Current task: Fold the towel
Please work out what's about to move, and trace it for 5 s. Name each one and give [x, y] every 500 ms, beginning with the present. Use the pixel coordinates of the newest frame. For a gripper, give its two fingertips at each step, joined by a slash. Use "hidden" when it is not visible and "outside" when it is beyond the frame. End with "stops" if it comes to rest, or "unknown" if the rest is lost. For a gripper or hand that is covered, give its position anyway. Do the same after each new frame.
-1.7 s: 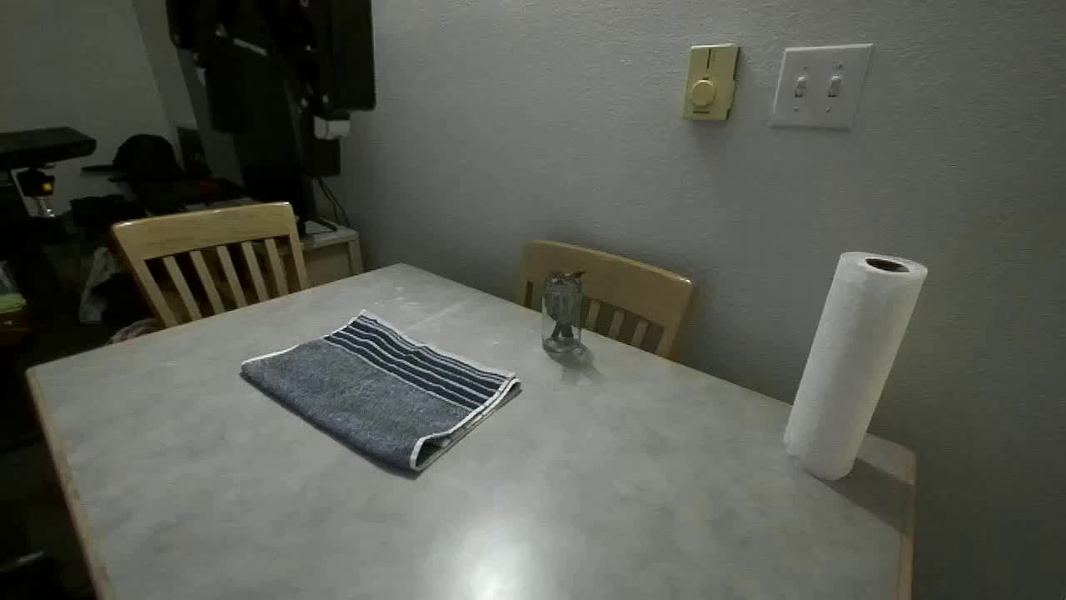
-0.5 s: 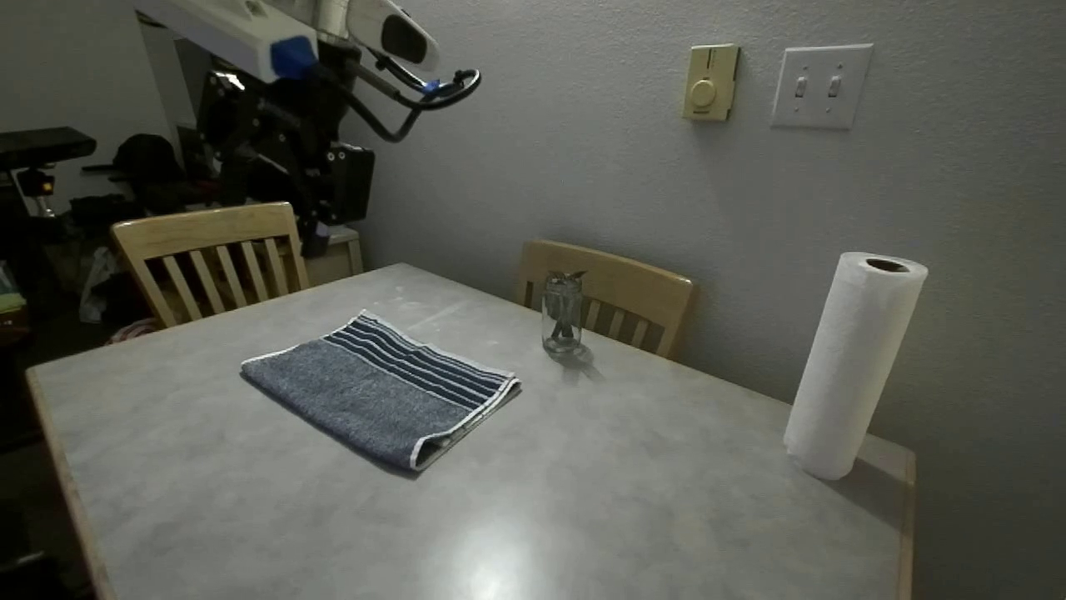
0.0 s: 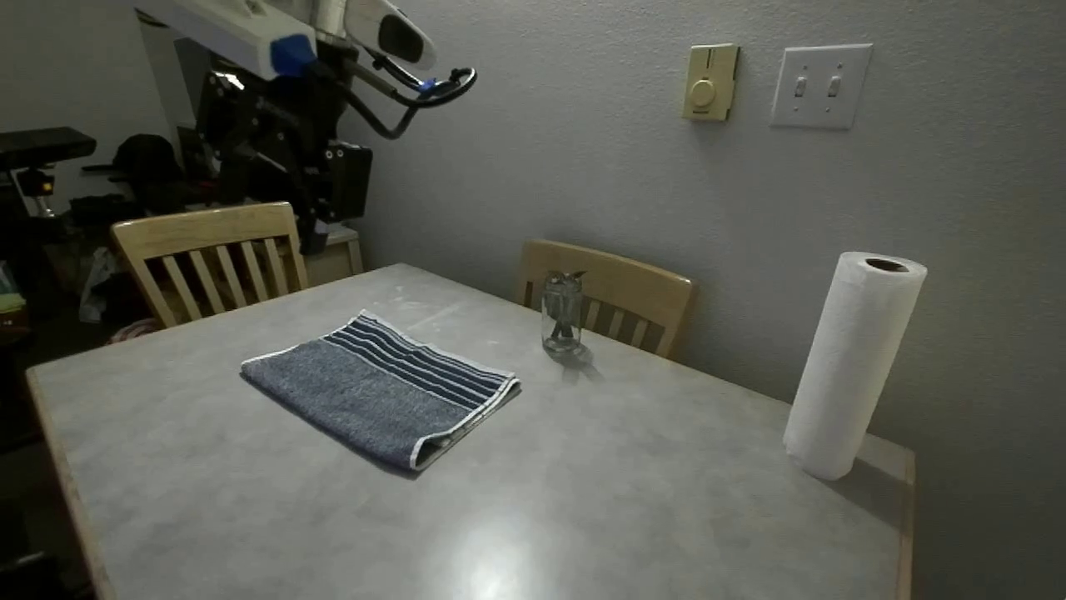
gripper: [314, 252]/[236, 207] [316, 269]/[245, 235] [320, 271]/[249, 238] [306, 270]/[238, 240] [304, 279]/[242, 256] [309, 274]/[253, 252] [315, 288]/[281, 271] [316, 294]/[284, 278] [317, 305]/[294, 293] [315, 317]/[294, 306] [311, 340]/[289, 333]

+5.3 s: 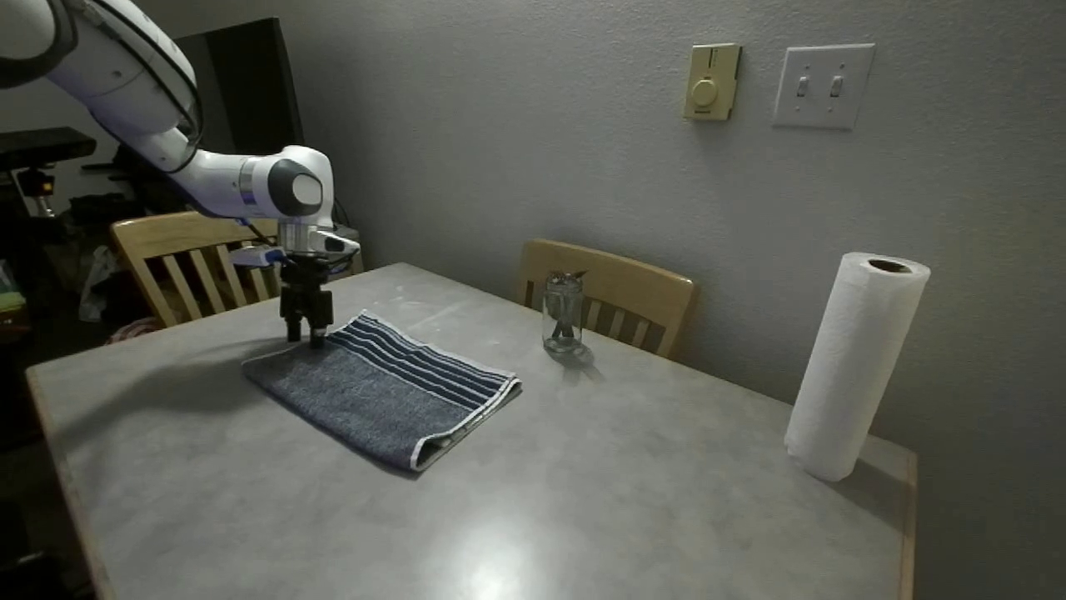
blue striped towel: [381, 387] [381, 387] [381, 387] [381, 387] [381, 387] [381, 387] [381, 387] [382, 386] [379, 380] [370, 367] [365, 364]
gripper: [318, 347]/[296, 340] [334, 341]/[311, 337] [335, 342]/[312, 339] [335, 337]/[312, 333] [334, 346]/[308, 341] [333, 346]/[308, 344] [329, 347]/[309, 346] [318, 348]/[311, 348] [329, 335]/[327, 335] [320, 307]/[318, 307] [314, 306]/[312, 305]

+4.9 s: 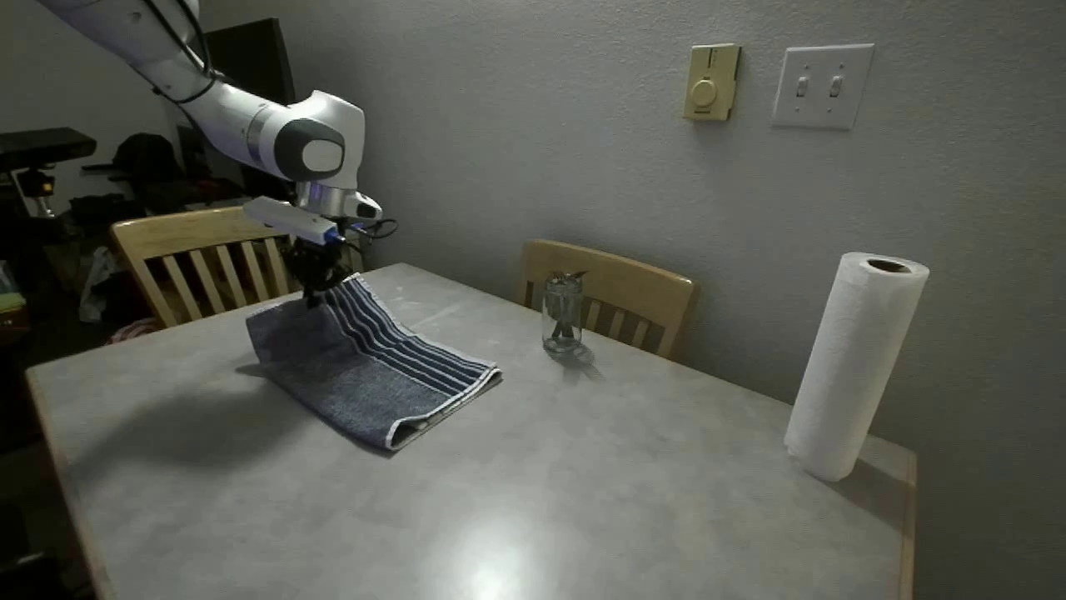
blue striped towel: [365, 363] [363, 365] [361, 360] [362, 358] [363, 356] [361, 356] [358, 358] [364, 367] [376, 383] [388, 395] [393, 394]
gripper: [313, 305]/[310, 304] [323, 307]/[320, 306] [331, 296]/[328, 295] [335, 291]/[333, 290] [343, 299]/[341, 298] [338, 290]/[335, 289] [332, 287]/[329, 286] [341, 299]/[338, 298] [346, 359]/[342, 357] [379, 373]/[375, 372] [405, 352]/[401, 351]

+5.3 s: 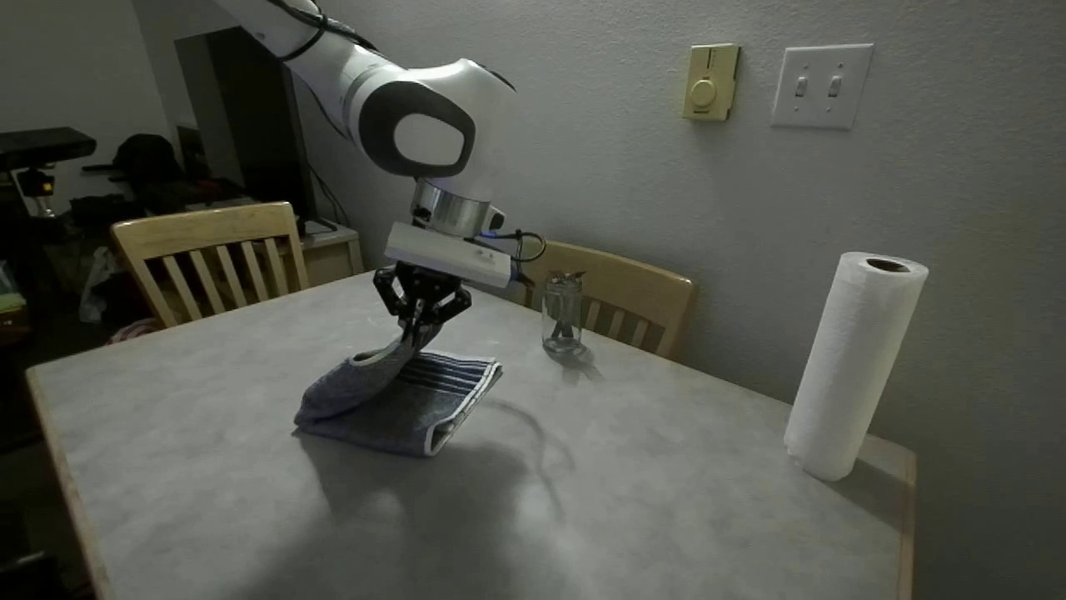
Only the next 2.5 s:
gripper: [411, 344]/[408, 343] [419, 354]/[415, 354] [424, 378]/[416, 377] [438, 379]/[397, 371] [423, 354]/[360, 336] [387, 327]/[318, 302]

